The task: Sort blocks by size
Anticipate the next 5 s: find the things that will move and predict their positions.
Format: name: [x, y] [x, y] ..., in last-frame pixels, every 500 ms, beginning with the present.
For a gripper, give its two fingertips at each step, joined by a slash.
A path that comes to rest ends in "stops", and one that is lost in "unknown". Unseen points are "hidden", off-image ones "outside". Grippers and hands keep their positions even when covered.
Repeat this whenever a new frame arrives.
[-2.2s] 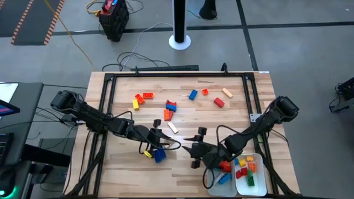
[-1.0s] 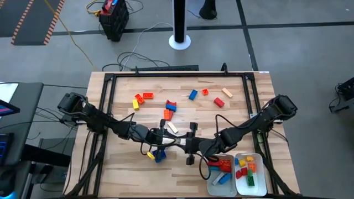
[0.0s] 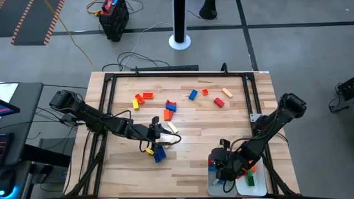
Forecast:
blue rectangular block: [157, 156] [157, 156] [156, 156] [154, 150] [154, 143] [155, 142] [157, 142] hidden hidden hidden [176, 139]
robot's left gripper: [171, 133]/[171, 142] [162, 144]/[161, 152] [157, 157]/[154, 166] [157, 160]/[155, 169] [153, 147]/[152, 155] [153, 143]/[151, 151] [157, 139]/[154, 147] [158, 140]/[153, 147] [155, 138]/[153, 142] [162, 136]/[161, 139] [177, 137]/[176, 140]
robot's right gripper: [211, 164]/[212, 158] [212, 154]/[213, 147] [203, 145]/[205, 138] [199, 144]/[201, 137] [200, 146]/[202, 139] [200, 146]/[202, 139] [198, 146]/[200, 139] [198, 147]/[200, 139] [198, 147]/[200, 140] [204, 141]/[207, 134] [186, 144]/[188, 137]

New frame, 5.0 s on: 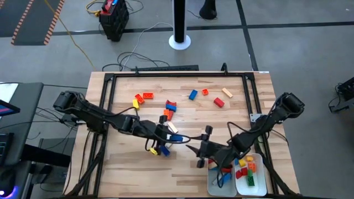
plain wooden block: [213, 165] [213, 165] [213, 165] [213, 165] [213, 165] [213, 165] [213, 166] [215, 173] stops
blue rectangular block: [176, 139] [181, 141] [184, 140] [195, 146] [207, 152] [212, 159] [212, 159] [212, 162] [212, 165] stops
robot's left gripper: [177, 137]/[176, 140] [184, 141]/[183, 145] [186, 138]/[186, 142] [186, 137]/[186, 141] [175, 134]/[175, 143] [170, 141]/[169, 149] [168, 147]/[165, 157] [167, 149]/[163, 157] [164, 147]/[162, 154] [157, 144]/[157, 154] [156, 147]/[155, 151]
robot's right gripper: [186, 144]/[188, 137] [179, 145]/[181, 136] [179, 147]/[181, 135] [179, 142]/[180, 137] [197, 154]/[197, 150] [208, 162]/[209, 157] [208, 162]/[210, 154] [207, 157]/[209, 149] stops

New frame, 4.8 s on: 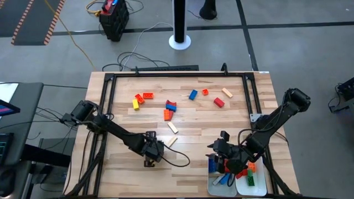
dark blue block: hidden hidden [181, 143] [182, 143] [182, 143] [182, 144] [194, 146] [213, 164] [215, 169] [214, 182] [213, 185]
robot's left gripper: [155, 145]/[155, 154] [161, 143]/[161, 147] [182, 138]/[181, 144] [186, 139]/[185, 145] [185, 141]/[185, 148] [186, 141]/[185, 148] [181, 137]/[181, 148] [177, 140]/[176, 150] [175, 136]/[174, 146] [173, 136]/[174, 145] [174, 135]/[177, 143]
robot's right gripper: [206, 156]/[208, 147] [206, 152]/[208, 143] [194, 149]/[196, 139] [181, 150]/[182, 139] [178, 148]/[179, 137] [179, 147]/[180, 139] [189, 149]/[189, 142] [210, 169]/[210, 161] [213, 169]/[214, 160] [210, 149]/[213, 141] [209, 147]/[213, 138]

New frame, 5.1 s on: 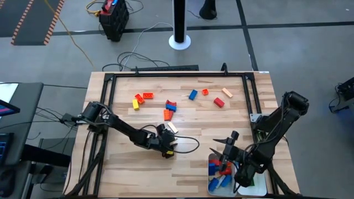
plain wooden block: [171, 142] hidden [175, 134] [178, 145] [181, 149] [182, 150] [183, 151] [186, 149] [199, 155] [211, 161] [224, 167]
robot's left gripper: [174, 135]/[177, 143] [174, 137]/[175, 140] [179, 131]/[179, 135] [183, 145]/[182, 149] [186, 149]/[186, 154] [186, 149]/[186, 154] [186, 150]/[186, 155] [186, 142]/[186, 152] [177, 138]/[176, 149] [172, 133]/[172, 143] [170, 132]/[170, 141]
robot's right gripper: [209, 148]/[213, 139] [209, 148]/[213, 140] [209, 148]/[212, 139] [185, 147]/[187, 138] [175, 152]/[177, 142] [174, 154]/[176, 144] [174, 157]/[175, 148] [178, 153]/[179, 147] [204, 165]/[204, 159] [217, 167]/[219, 161] [219, 161]/[222, 153]

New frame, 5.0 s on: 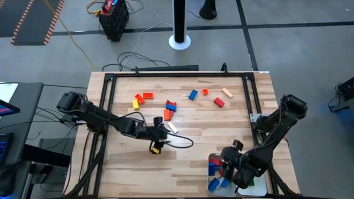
pale wooden block: [173, 128] [173, 128] [173, 128] [176, 128] [183, 135] [188, 142] [189, 145] [195, 150] [204, 156] [212, 163] hidden
robot's left gripper: [170, 132]/[170, 141] [174, 128]/[172, 135] [173, 124]/[171, 131] [173, 126]/[171, 131] [185, 133]/[185, 135] [190, 142]/[190, 144] [190, 145]/[190, 148] [191, 144]/[190, 148] [190, 142]/[188, 151] [187, 133]/[186, 142] [179, 128]/[178, 138]
robot's right gripper: [219, 161]/[222, 153] [209, 156]/[211, 147] [208, 156]/[211, 147] [207, 156]/[210, 148] [204, 145]/[209, 136] [193, 152]/[196, 142] [185, 149]/[188, 139] [184, 148]/[185, 143] [195, 153]/[196, 149] [206, 163]/[207, 159] [209, 160]/[210, 155]

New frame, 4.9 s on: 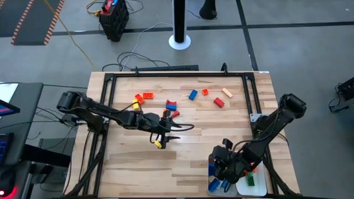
red triangular block: [175, 114] [175, 114] [175, 114] [175, 114] [182, 120] [191, 133] [190, 141] [188, 144] [189, 144] [192, 143] [165, 88]
robot's left gripper: [181, 128]/[180, 138] [174, 122]/[175, 130] [174, 111]/[177, 118] [174, 110]/[176, 115] [179, 114]/[180, 116] [193, 133]/[193, 134] [192, 141]/[191, 143] [189, 142]/[189, 145] [189, 143]/[189, 145] [188, 136]/[187, 144] [179, 128]/[179, 137]
robot's right gripper: [209, 161]/[211, 155] [206, 150]/[208, 145] [203, 141]/[205, 136] [205, 146]/[207, 140] [206, 147]/[208, 142] [204, 145]/[207, 138] [190, 151]/[194, 138] [190, 152]/[193, 139] [189, 149]/[191, 140] [194, 146]/[195, 141] [212, 153]/[213, 151]

